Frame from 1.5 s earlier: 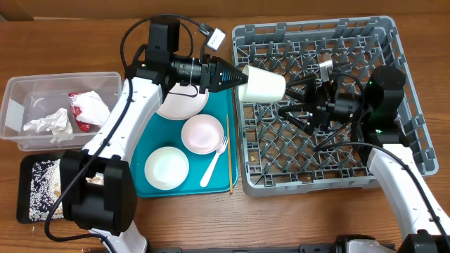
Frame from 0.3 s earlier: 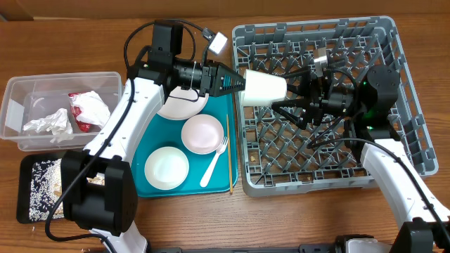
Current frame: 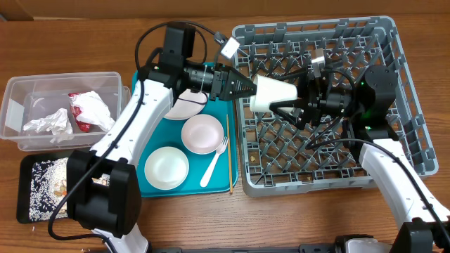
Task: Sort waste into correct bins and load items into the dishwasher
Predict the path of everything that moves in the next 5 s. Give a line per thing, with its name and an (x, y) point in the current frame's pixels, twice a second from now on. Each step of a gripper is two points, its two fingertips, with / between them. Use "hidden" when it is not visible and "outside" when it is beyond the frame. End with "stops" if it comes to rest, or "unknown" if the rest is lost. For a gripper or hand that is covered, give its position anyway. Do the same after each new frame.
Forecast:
white cup: (274, 95) (271, 94) (269, 93) (267, 92) (267, 93) (267, 95) (267, 96) (271, 96) (275, 96) (285, 90) (307, 82)
robot's left gripper: (258, 89)/(258, 89) (259, 88)/(259, 88) (256, 86)/(256, 86) (256, 79)/(256, 79) (246, 76)/(246, 76) (254, 81)/(254, 81) (258, 84)/(258, 84) (264, 85)/(264, 85) (264, 85)/(264, 85) (242, 72)/(242, 72) (241, 73)/(241, 73)
robot's right gripper: (271, 109)/(272, 83) (270, 108)/(272, 83) (270, 107)/(272, 84) (272, 113)/(271, 85) (279, 113)/(278, 84) (273, 118)/(271, 87) (273, 116)/(271, 87) (271, 117)/(269, 88) (269, 113)/(268, 91) (275, 100)/(277, 80) (305, 58)/(322, 61)

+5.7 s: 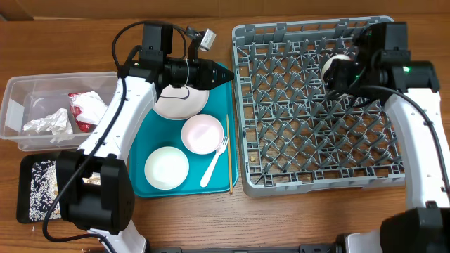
white cup: (337, 70) (328, 100) (327, 105) (324, 106) (317, 109) stops
robot's left gripper: (233, 76)/(233, 76) (231, 79)/(231, 79) (228, 80)/(231, 80) (227, 80)/(230, 80) (227, 80)/(230, 80) (228, 81)/(229, 81) (228, 81)/(228, 81) (228, 81)/(228, 81) (227, 83)/(227, 83) (189, 74)/(191, 74) (177, 107)/(188, 107)
robot's right gripper: (326, 78)/(349, 82) (318, 101)/(340, 104) (315, 106)/(337, 109) (314, 106)/(335, 109) (302, 110)/(330, 112) (298, 103)/(329, 106) (309, 108)/(309, 108) (311, 107)/(311, 107) (334, 97)/(334, 97) (310, 73)/(340, 79) (290, 77)/(319, 81)

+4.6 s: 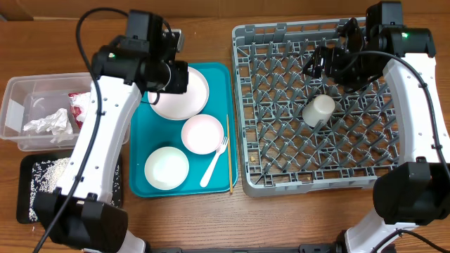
pink bowl: (202, 134) (202, 134) (202, 134) (206, 114) (211, 99) (220, 102) (221, 101) (246, 78) (272, 56) (296, 35) (304, 38)
robot's left gripper: (178, 83)/(186, 83) (181, 115)/(191, 115) (184, 129)/(189, 129) (183, 124)/(184, 124) (196, 97)/(196, 97) (199, 102)/(199, 102) (198, 103)/(199, 103) (200, 102)/(201, 102) (189, 80)/(209, 80) (168, 70)/(202, 68) (168, 70)/(202, 68)
robot's right gripper: (303, 73)/(333, 80) (290, 77)/(319, 82) (291, 78)/(320, 82) (292, 74)/(322, 76) (242, 95)/(267, 85) (238, 100)/(250, 94) (236, 98)/(247, 92) (242, 98)/(243, 97) (251, 82)/(251, 82) (323, 32)/(323, 32) (345, 27)/(346, 27)

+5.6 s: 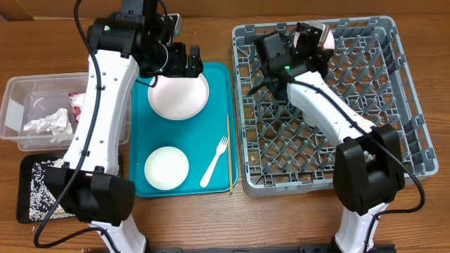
pink bowl: (314, 42) (314, 46) (313, 48) (306, 54) (295, 63) hidden hidden (285, 82) (284, 84) stops
robot's left gripper: (168, 70)/(202, 68) (168, 70)/(202, 68) (168, 70)/(202, 68) (168, 70)/(202, 68) (168, 70)/(202, 68) (168, 70)/(202, 68) (168, 70)/(202, 68) (168, 70)/(202, 68) (168, 70)/(202, 68) (168, 63)/(203, 62) (136, 116)/(176, 111)
robot's right gripper: (331, 55)/(332, 55) (329, 61)/(330, 61) (330, 61)/(330, 61) (328, 63)/(328, 63) (303, 72)/(318, 70) (281, 82)/(314, 75) (289, 58)/(289, 58) (286, 64)/(286, 64) (291, 78)/(292, 78) (299, 74)/(306, 73) (296, 78)/(310, 77)

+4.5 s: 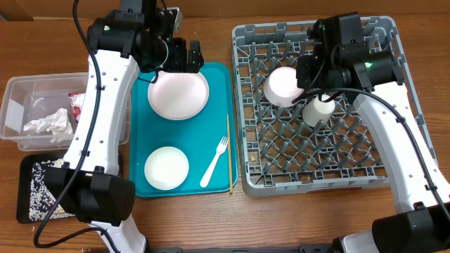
white bowl: (167, 168) (167, 168) (167, 168) (167, 168) (167, 168) (171, 139) (184, 109) (226, 81) (233, 90) (238, 93) (241, 91)
robot's left gripper: (168, 63)/(203, 62) (136, 116)/(176, 111) (138, 159)/(174, 151) (134, 169)/(169, 160) (142, 165)/(162, 161) (153, 165)/(154, 165) (161, 101)/(161, 101) (199, 82)/(199, 82) (213, 93)/(213, 93) (215, 95)/(215, 95) (215, 86)/(216, 86)
robot's right gripper: (299, 74)/(306, 73) (296, 78)/(310, 77) (294, 71)/(310, 69) (294, 66)/(309, 65) (294, 66)/(309, 65) (292, 66)/(311, 65) (282, 78)/(305, 76) (249, 99)/(266, 89) (244, 93)/(258, 83) (254, 86)/(256, 84) (257, 88)/(259, 87)

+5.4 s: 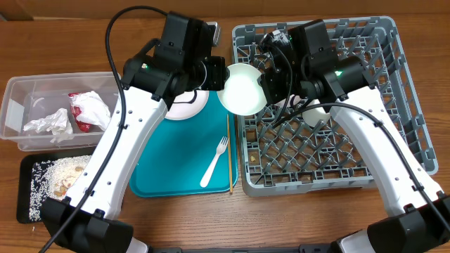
white bowl: (243, 89) (282, 59) hidden hidden (381, 53) (375, 53) (370, 53) (367, 51) (371, 50) (371, 52) (364, 53)
robot's left gripper: (217, 73)/(227, 73) (209, 61)/(239, 63) (200, 53)/(238, 58) stops
robot's right gripper: (260, 84)/(260, 84) (294, 53)/(294, 53) (368, 28)/(368, 28) (379, 34)/(379, 34) (393, 45)/(393, 45) (375, 46)/(375, 46) (381, 43)/(381, 43) (377, 47)/(377, 46) (388, 42)/(388, 42) (388, 45)/(388, 45) (373, 49)/(375, 48)

